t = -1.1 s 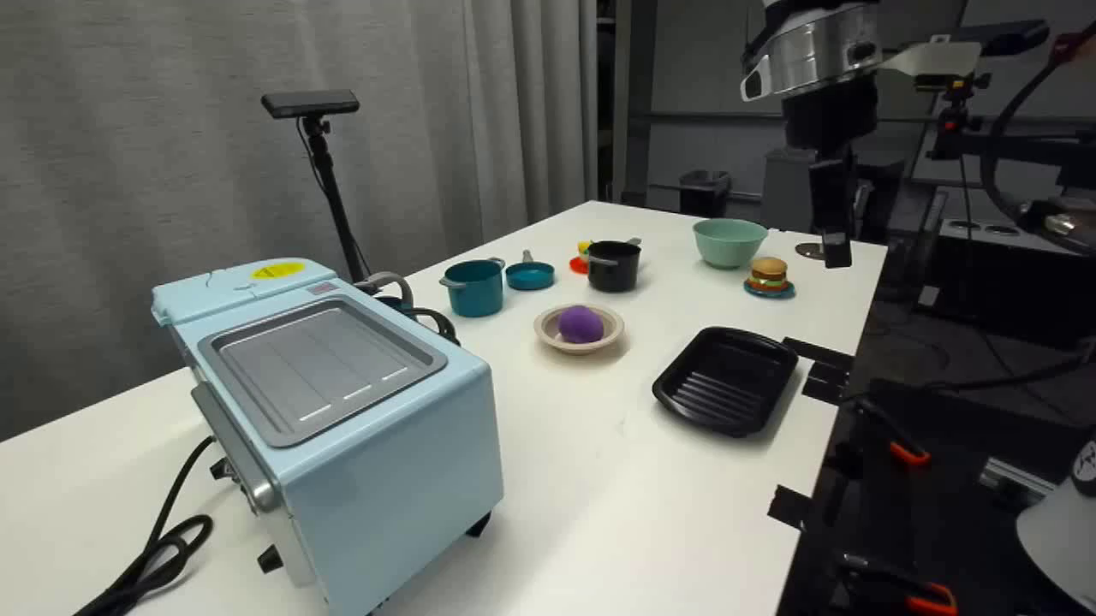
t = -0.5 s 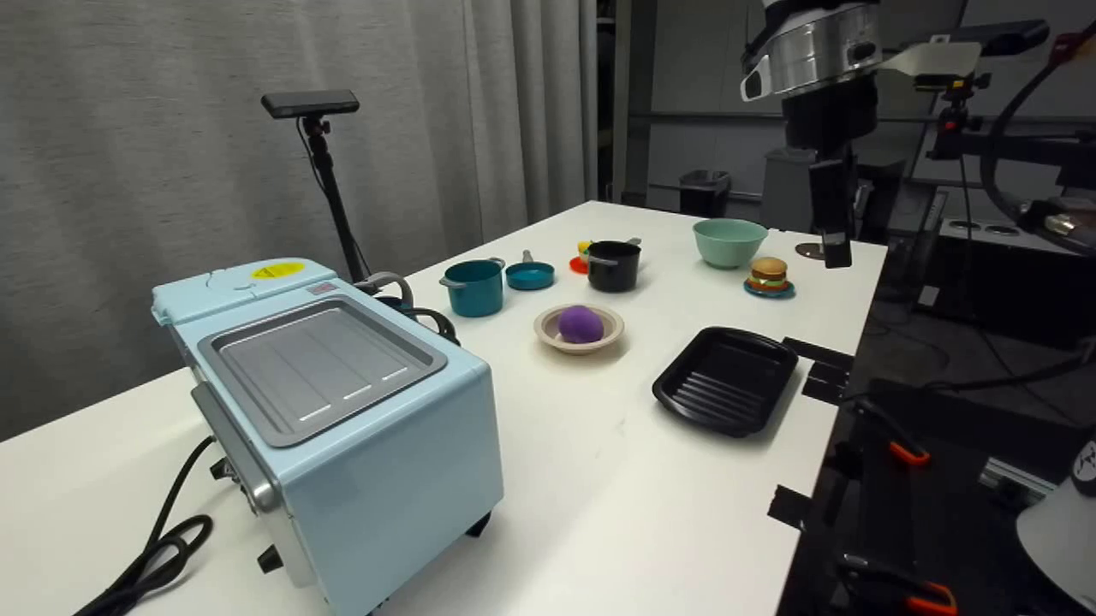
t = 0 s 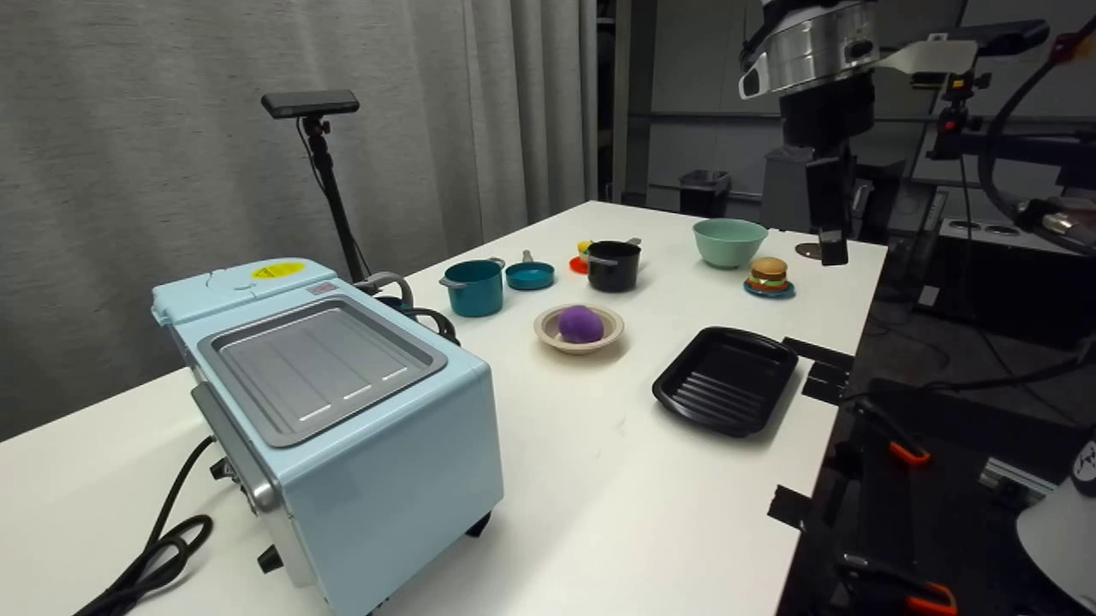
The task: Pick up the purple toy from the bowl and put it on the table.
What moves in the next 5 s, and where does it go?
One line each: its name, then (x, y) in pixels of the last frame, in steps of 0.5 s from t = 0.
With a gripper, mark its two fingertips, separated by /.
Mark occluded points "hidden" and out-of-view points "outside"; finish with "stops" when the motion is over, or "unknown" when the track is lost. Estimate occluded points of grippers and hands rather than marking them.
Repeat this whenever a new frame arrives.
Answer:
purple plush toy: (581, 323) (581, 323) (581, 323) (581, 323) (581, 323) (581, 324) (579, 328) (573, 314) (585, 323) (597, 332) (617, 364)
gripper: (840, 235)/(834, 261) (773, 214)/(756, 235) (680, 230)/(655, 250) (631, 251)/(603, 271) (597, 278)/(571, 299) (581, 300)/(556, 322) (583, 321)/(568, 335) (571, 307)/(565, 313) (557, 268)/(550, 273) (579, 291)/(574, 297) (611, 367)/(610, 376)

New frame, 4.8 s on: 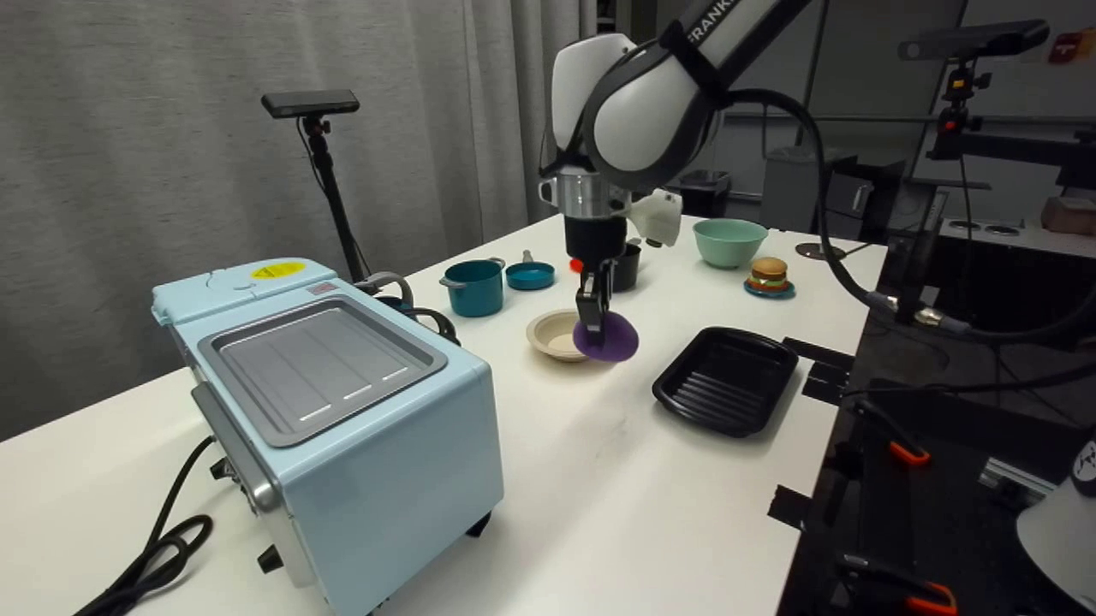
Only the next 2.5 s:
purple plush toy: (605, 337) (636, 404) (642, 435) (642, 449) (641, 455) (641, 459)
gripper: (599, 332)/(596, 340) (627, 405)/(627, 415) (637, 409)/(639, 437) (640, 363)/(645, 398) (643, 335)/(647, 366) (643, 335)/(648, 366)

